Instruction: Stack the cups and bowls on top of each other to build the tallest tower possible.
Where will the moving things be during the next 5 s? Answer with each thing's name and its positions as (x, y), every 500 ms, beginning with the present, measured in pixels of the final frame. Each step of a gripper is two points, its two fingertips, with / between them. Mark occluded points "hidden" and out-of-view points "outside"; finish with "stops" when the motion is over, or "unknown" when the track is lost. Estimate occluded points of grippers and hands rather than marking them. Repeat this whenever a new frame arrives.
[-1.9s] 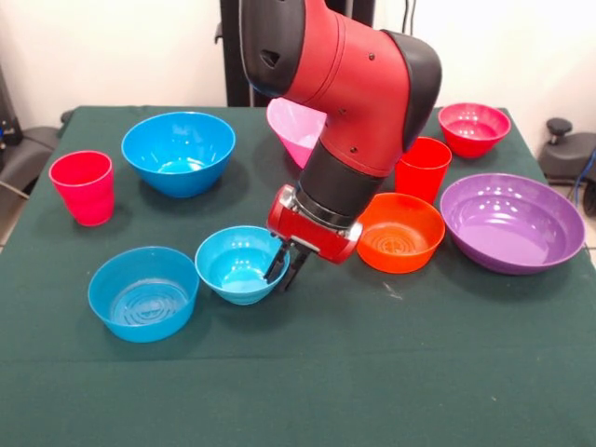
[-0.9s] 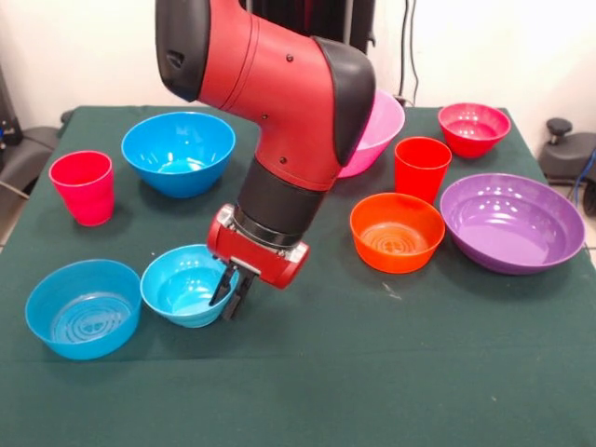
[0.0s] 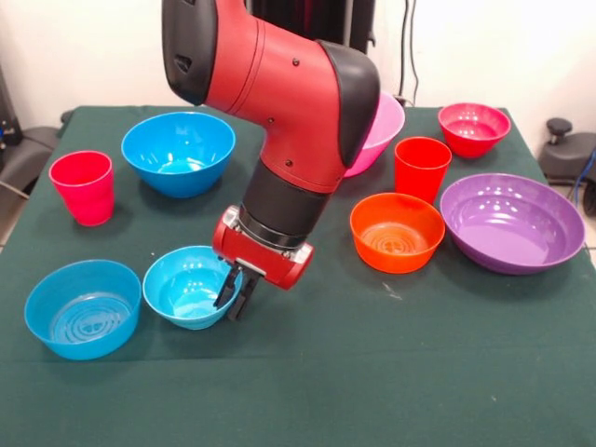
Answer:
small light blue bowl: (193, 287) (196, 288) (201, 288) (217, 294) (253, 300) (287, 308) (296, 314) (301, 318) stops
gripper: (224, 313)/(224, 313) (230, 312)/(230, 312) (233, 312)/(233, 312) (248, 317)/(248, 317) (286, 321)/(286, 321) (326, 331)/(326, 331) (334, 341)/(334, 341) (333, 348)/(333, 348) stops

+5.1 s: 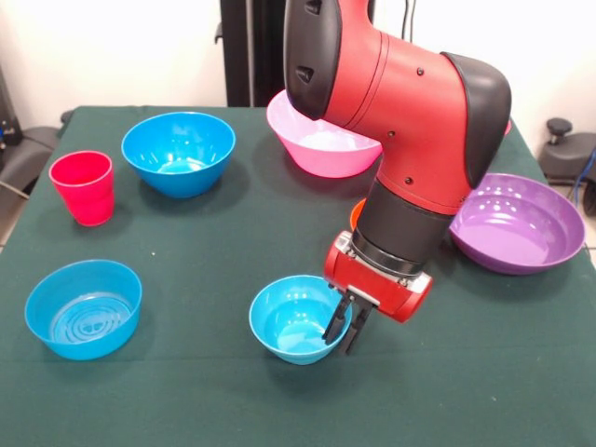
small light blue bowl: (300, 318) (300, 318) (305, 322) (315, 321) (333, 315) (289, 291) (297, 289) (319, 279) stops
gripper: (333, 348)/(333, 348) (333, 348)/(333, 348) (355, 359)/(323, 339) (366, 358)/(334, 339) (378, 339)/(347, 321) (337, 305)/(309, 291) (345, 283)/(314, 272) (394, 275)/(361, 268) (416, 258)/(380, 253) (426, 224)/(386, 220) (412, 181)/(373, 177)

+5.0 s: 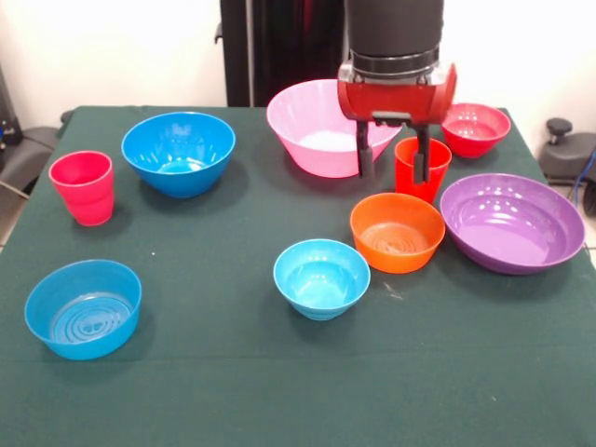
gripper: (414, 184)/(374, 180) (404, 157)/(369, 154) (408, 144)/(376, 143) (401, 148)/(368, 148) (392, 149)/(360, 147) (397, 155)/(365, 153) (377, 163)/(347, 158) (356, 176)/(328, 168) (357, 185)/(328, 177) (371, 190)/(341, 183) (388, 196)/(356, 189)

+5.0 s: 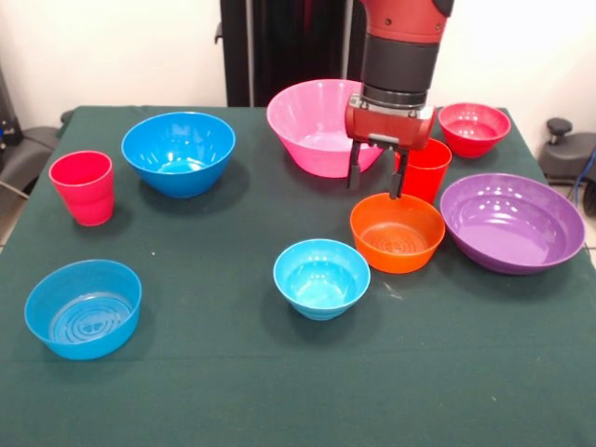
orange bowl: (397, 233) (397, 233) (398, 236) (399, 238) (399, 241) (403, 234) (413, 220) (425, 208) (424, 204) (412, 188) (417, 177)
gripper: (388, 197)/(357, 190) (379, 218)/(349, 211) (369, 235)/(341, 227) (356, 238)/(356, 238) (353, 244)/(353, 244) (356, 238)/(356, 238) (368, 215)/(368, 215) (378, 205)/(378, 205) (376, 205)/(376, 205) (366, 191)/(366, 191) (366, 176)/(366, 176)

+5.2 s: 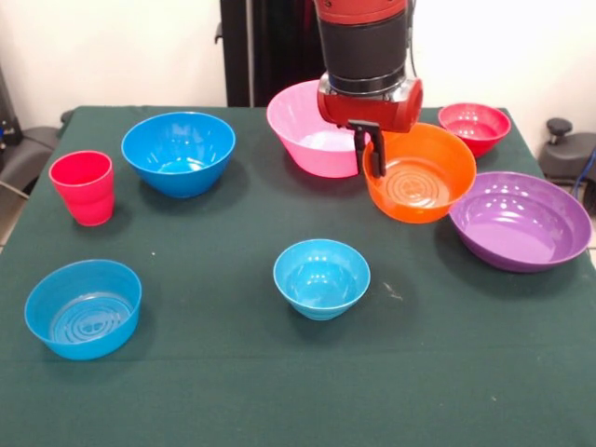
orange bowl: (419, 172) (411, 177) (386, 194) (362, 200) (331, 214) (300, 237) (299, 246) (315, 245) (338, 240) (352, 238) (354, 238)
gripper: (371, 176)/(371, 176) (363, 180)/(363, 180) (339, 197)/(339, 197) (314, 201)/(314, 201) (286, 214)/(286, 214) (245, 242)/(245, 242) (248, 248)/(248, 248) (270, 245)/(270, 245) (294, 243)/(294, 243) (306, 242)/(306, 242) (308, 242)/(308, 242)

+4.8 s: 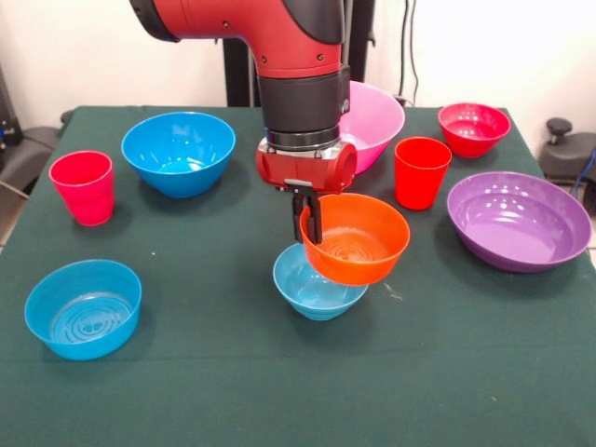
small light blue bowl: (321, 278) (321, 278) (321, 278) (321, 278) (322, 278) (324, 275) (315, 277) (305, 278) (307, 277) (316, 280) (320, 281)
orange bowl: (354, 238) (355, 238) (353, 235) (347, 229) (346, 230) (337, 238) (316, 247) (300, 253) (298, 252) (298, 248) (301, 243)
gripper: (308, 242)/(308, 242) (309, 242)/(309, 242) (307, 238)/(307, 238) (302, 231)/(302, 231) (304, 232)/(304, 232) (297, 243)/(297, 243) (279, 254)/(279, 254) (260, 256)/(260, 256) (256, 254)/(256, 254) (252, 250)/(252, 250) (268, 242)/(268, 242)

